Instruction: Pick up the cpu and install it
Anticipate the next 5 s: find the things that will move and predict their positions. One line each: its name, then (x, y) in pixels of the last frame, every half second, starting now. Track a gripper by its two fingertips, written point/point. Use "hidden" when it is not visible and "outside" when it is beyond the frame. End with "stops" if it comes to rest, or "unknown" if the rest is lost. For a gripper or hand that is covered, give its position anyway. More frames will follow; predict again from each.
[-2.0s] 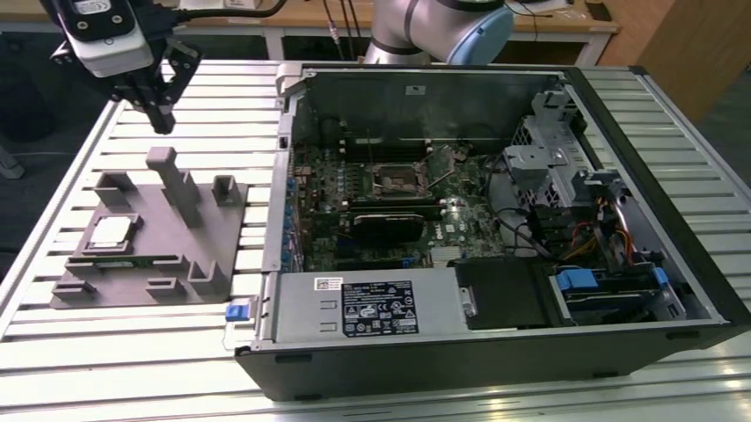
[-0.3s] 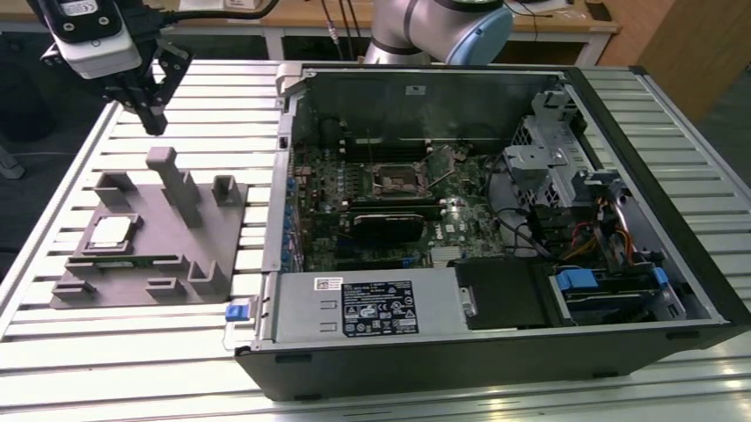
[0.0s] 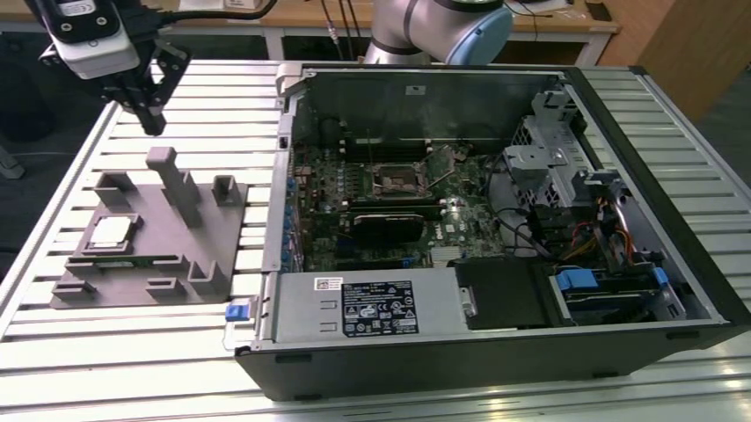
black two-finger robot gripper: (151, 134)/(161, 132) (149, 134)/(158, 133) (147, 135)/(156, 134) (144, 135)/(154, 134) (142, 136)/(152, 134) (140, 136)/(150, 135) (138, 136)/(148, 135) (137, 137)/(146, 136) stops

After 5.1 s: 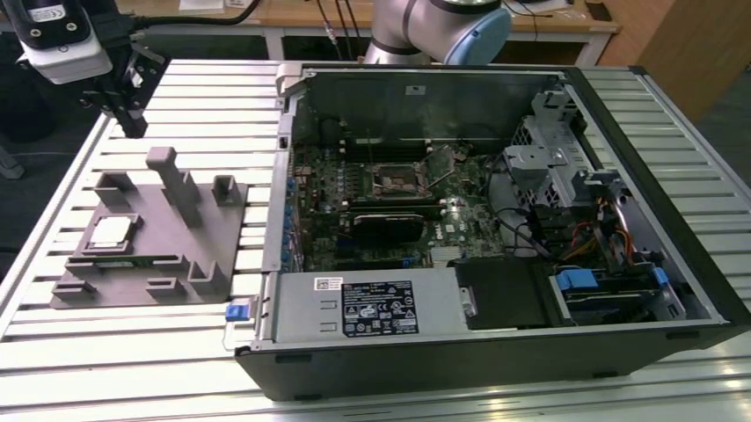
black two-finger robot gripper: (131, 137)/(141, 136) (130, 137)/(139, 136) (128, 138)/(138, 136) (127, 138)/(136, 137) (122, 139)/(131, 138) (113, 143)/(122, 142) (98, 146)/(108, 145) (79, 147)/(89, 146) (59, 147)/(72, 145) (40, 145)/(56, 144) (27, 146)/(47, 145)

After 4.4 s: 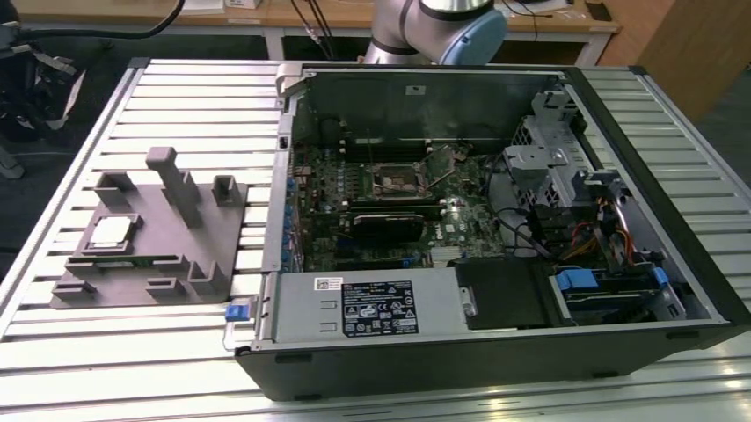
black two-finger robot gripper: (42, 145)/(58, 144) (29, 146)/(49, 145) (16, 146)/(40, 145) (4, 147)/(32, 145) (3, 150)/(34, 149) (2, 153)/(37, 153) (1, 157)/(39, 156) (0, 160)/(42, 160) (4, 164)/(51, 165) (9, 169)/(63, 170) (15, 174)/(74, 175)

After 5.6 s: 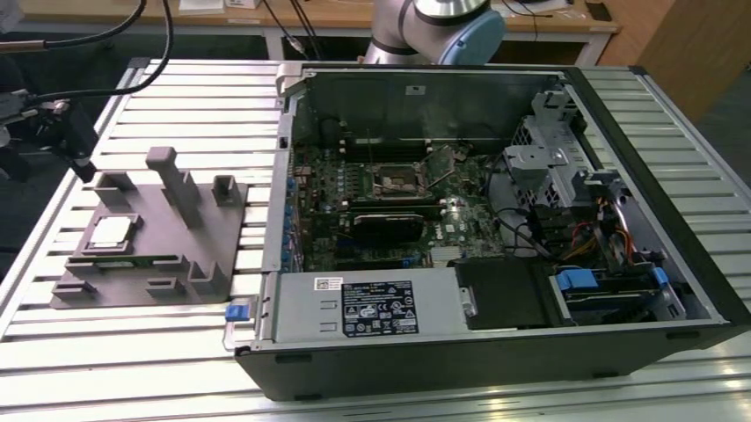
black two-finger robot gripper: (21, 179)/(88, 181) (27, 184)/(92, 186) (32, 189)/(97, 190) (38, 194)/(101, 195) (43, 199)/(106, 200) (47, 204)/(108, 204) (50, 208)/(110, 208) (52, 211)/(111, 211) (54, 213)/(113, 213) (57, 217)/(115, 217) (59, 220)/(118, 220)

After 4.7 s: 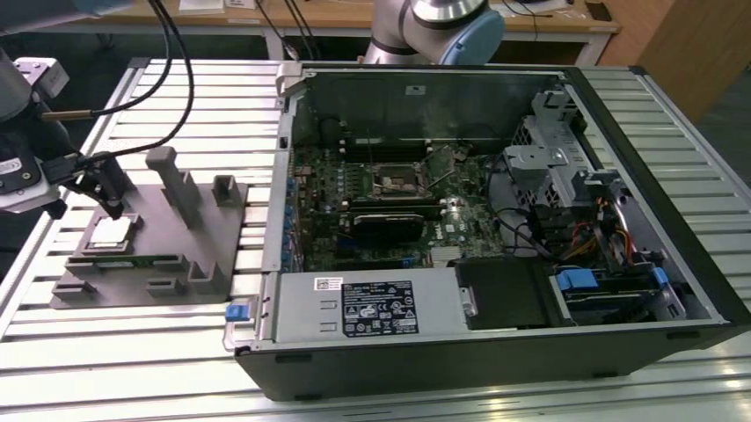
black two-finger robot gripper: (58, 218)/(116, 218) (60, 222)/(118, 222) (63, 225)/(120, 225) (65, 227)/(122, 227) (67, 229)/(124, 229) (69, 231)/(126, 231) (71, 232)/(128, 231) (73, 232)/(129, 232) stops

